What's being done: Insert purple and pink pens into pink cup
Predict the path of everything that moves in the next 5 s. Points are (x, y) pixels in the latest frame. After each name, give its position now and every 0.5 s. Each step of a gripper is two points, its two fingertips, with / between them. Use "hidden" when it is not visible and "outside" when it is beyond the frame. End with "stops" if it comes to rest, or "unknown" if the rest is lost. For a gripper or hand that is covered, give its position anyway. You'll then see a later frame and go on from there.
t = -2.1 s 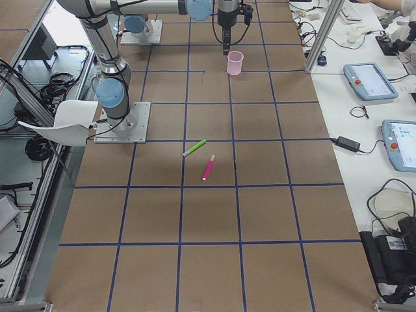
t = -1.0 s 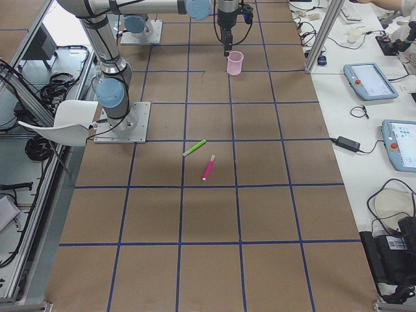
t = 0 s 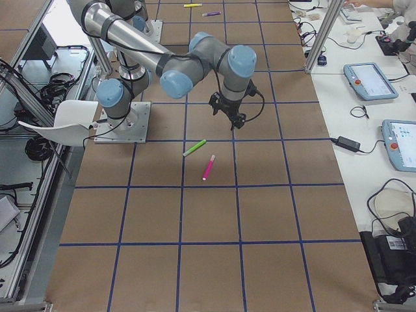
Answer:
pink pen: (209, 168) hidden hidden hidden hidden (209, 168) (209, 168) (210, 165) (221, 148) (231, 127) (234, 92)
robot's right gripper: (216, 116)/(232, 130) (214, 156)/(233, 165) (209, 165)/(228, 169) (205, 165)/(223, 170) (204, 168)/(222, 171) (203, 168)/(217, 171) (205, 169)/(212, 171) (207, 170)/(211, 170) (212, 165)/(216, 166) (234, 126)/(237, 127) (242, 84)/(245, 85)

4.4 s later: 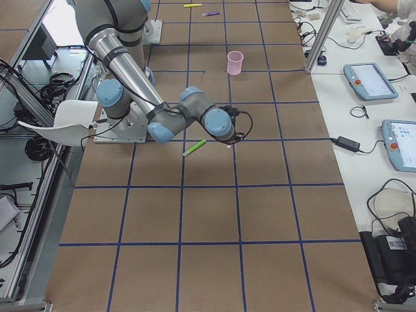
pink pen: (230, 135) (233, 99) (236, 64) (237, 54) (236, 51) (235, 54) (234, 58) (233, 62) stops
robot's left gripper: outside outside outside outside outside/(217, 4) (216, 5)/(219, 11) (215, 8)/(219, 13) (215, 10)/(217, 13) (215, 11)/(216, 13) (216, 11)/(216, 12) (223, 4)/(224, 6)
robot's right gripper: (229, 137)/(233, 137) (242, 92)/(245, 92) (239, 62)/(242, 62) (235, 53)/(238, 52) (235, 51)/(238, 50) (233, 54)/(235, 53) (230, 56)/(235, 54) (233, 52)/(246, 49) (239, 49)/(255, 47) (230, 46)/(245, 49) (223, 39)/(228, 50)

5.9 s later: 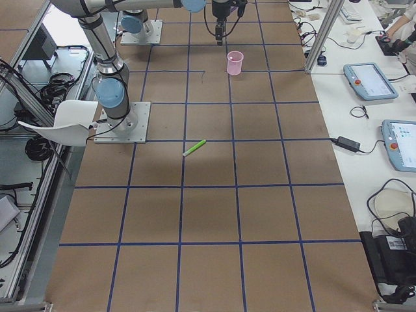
purple pen: (233, 10) (238, 23) (238, 31) (236, 39) (235, 47) (235, 49) (235, 52) (236, 55) stops
robot's left gripper: (237, 4)/(239, 6) (242, 15)/(244, 16) (242, 26)/(244, 27) (240, 33)/(243, 34) (239, 37)/(241, 38) (239, 39)/(241, 40) (239, 41)/(241, 42) (235, 43)/(241, 46) (234, 36)/(245, 42) (234, 23)/(243, 29) (227, 3)/(231, 12)

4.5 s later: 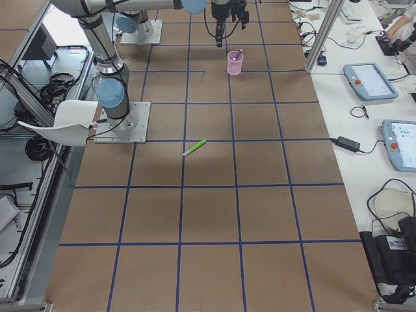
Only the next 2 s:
robot's left gripper: (233, 21)/(242, 28) (226, 2)/(230, 11) outside/(223, 0) outside outside

